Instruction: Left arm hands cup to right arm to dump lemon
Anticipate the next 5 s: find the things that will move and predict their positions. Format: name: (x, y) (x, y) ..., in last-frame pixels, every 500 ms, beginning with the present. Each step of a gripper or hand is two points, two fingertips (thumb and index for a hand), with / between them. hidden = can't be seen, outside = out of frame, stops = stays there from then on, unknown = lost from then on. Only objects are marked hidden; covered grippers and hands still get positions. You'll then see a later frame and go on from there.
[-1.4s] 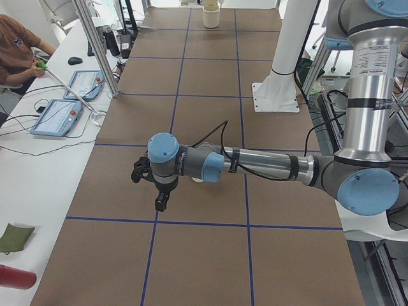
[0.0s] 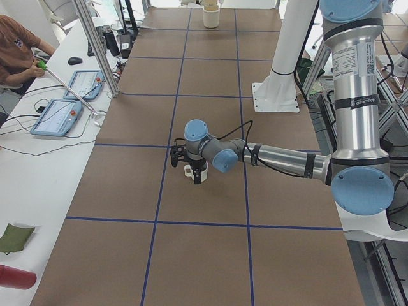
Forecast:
white mug: (196, 171) (196, 171) (193, 164) (189, 155) (177, 133) (166, 109) (162, 97) (161, 86) (162, 78) (171, 75) (179, 72)
hand on the right: outside outside outside outside outside outside outside (32, 51)/(34, 51) (6, 24)/(3, 19) (35, 37)/(36, 34) (58, 47)/(61, 47)
robot's left gripper: (197, 182)/(197, 165) (199, 184)/(199, 167) (199, 180)/(199, 173) (196, 165)/(196, 165) (176, 131)/(175, 130) (167, 102)/(166, 102) (166, 93)/(166, 92) (165, 82)/(165, 81) (168, 76)/(168, 75) (178, 72)/(178, 72) (184, 69)/(184, 69)
robot's right gripper: (197, 5)/(196, 1) (198, 5)/(196, 1) (198, 6)/(196, 2) (197, 6)/(195, 3) (191, 9)/(188, 5) (177, 24)/(173, 18) (174, 44)/(170, 38) (185, 57)/(178, 51) (190, 64)/(182, 58) stops

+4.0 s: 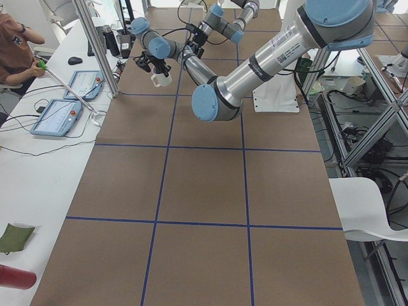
white mug: (162, 78) (171, 75) (179, 72) (185, 68) (188, 65) (188, 65) (188, 62) (187, 58) (187, 55) (182, 29) (185, 15)
hand on the right: (5, 24)/(3, 18) (36, 37)/(37, 35) (58, 47)/(61, 47) outside outside outside outside outside outside outside outside
robot's left gripper: (168, 76)/(168, 75) (178, 72)/(178, 72) (184, 69)/(184, 69) (189, 66)/(189, 66) (191, 63)/(191, 63) (192, 63)/(192, 62) (192, 62)/(192, 62) (193, 63)/(186, 56) (182, 62)/(172, 53) (175, 65)/(165, 56) (173, 66)/(163, 57)
robot's right gripper: (190, 64)/(182, 58) (191, 66)/(183, 60) (190, 66)/(182, 59) (190, 67)/(183, 59) (190, 67)/(183, 59) (190, 67)/(183, 59) (190, 67)/(183, 60) (190, 67)/(184, 61) (188, 61)/(182, 55) (181, 36)/(177, 29) (188, 14)/(186, 8)

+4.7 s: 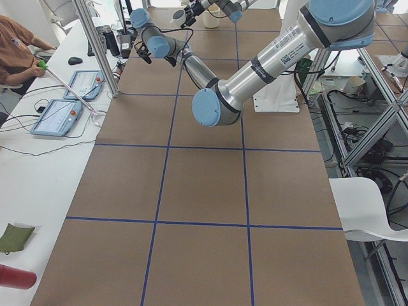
white mug: (180, 17) (190, 13) (199, 9) (208, 5) (210, 4) (211, 4) (211, 4) stops
robot's left gripper: (174, 66)/(164, 57) (172, 66)/(162, 57) (170, 66)/(160, 56) (170, 64)/(160, 54) (170, 63)/(160, 53) (168, 62)/(158, 52) (160, 65)/(153, 53) (148, 72)/(145, 57) stops
robot's right gripper: (182, 25)/(179, 18) (194, 9)/(193, 4) (204, 8)/(204, 7) (210, 5)/(211, 8) (210, 2)/(211, 9) (210, 1)/(212, 10) outside/(211, 9) outside/(210, 9) outside/(209, 8) outside/(211, 4) outside/(214, 2)

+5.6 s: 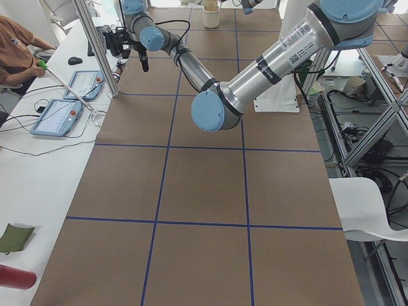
white mug: (210, 1) (210, 1) (210, 1) (210, 1) (210, 1) (210, 1) (209, 1) (201, 1) (182, 3) (165, 7) (168, 22)
robot's left gripper: (145, 71)/(143, 57) (144, 72)/(142, 58) (144, 72)/(142, 58) (145, 73)/(143, 58) (146, 73)/(144, 59) (147, 75)/(145, 61) (148, 80)/(145, 66) (152, 81)/(149, 67) (162, 81)/(159, 67) (168, 77)/(166, 63) (170, 73)/(168, 59)
robot's right gripper: outside outside outside outside outside/(213, 1) outside/(213, 2) outside/(210, 2) outside outside (167, 11)/(165, 2) (167, 36)/(164, 26)

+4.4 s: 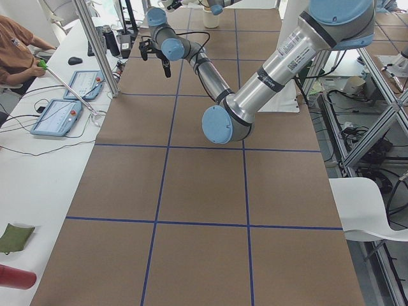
white mug: (164, 5) (168, 20) (171, 36) (174, 49) (175, 50) (176, 51) (176, 52) (177, 52) (177, 52) (177, 52) (171, 52)
robot's left gripper: (168, 77)/(166, 63) (170, 73)/(167, 59) (175, 69)/(173, 54) (177, 59)/(176, 45) (172, 57)/(171, 43) (175, 59)/(174, 46) (179, 58)/(178, 48) (179, 59)/(178, 51) (179, 58)/(178, 53) (179, 56)/(179, 56) (177, 55)/(177, 55)
robot's right gripper: (168, 8)/(166, 0) (166, 34)/(164, 23) (171, 50)/(167, 39) (176, 56)/(172, 45) (179, 58)/(176, 47) stops

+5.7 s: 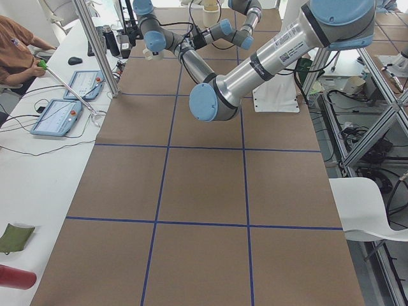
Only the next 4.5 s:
white mug: (154, 52) (140, 80) (125, 107) (135, 136) (154, 165) (172, 171) (189, 168) (193, 170) (196, 171) (196, 171)
robot's left gripper: (156, 54)/(156, 54) (136, 74)/(136, 73) (122, 106)/(122, 106) (123, 144)/(123, 143) (147, 175)/(147, 174) (174, 176)/(174, 175) (188, 171)/(188, 170) (194, 174)/(194, 173) (194, 176)/(195, 165) (179, 178)/(185, 161)
robot's right gripper: (179, 58)/(175, 46) (171, 51)/(168, 40) (163, 37)/(159, 28) (167, 26)/(165, 20) (175, 16)/(174, 12) (184, 16)/(184, 11) (190, 17)/(190, 12) (193, 16)/(194, 10) (195, 13)/(195, 7) (199, 9)/(197, 3)

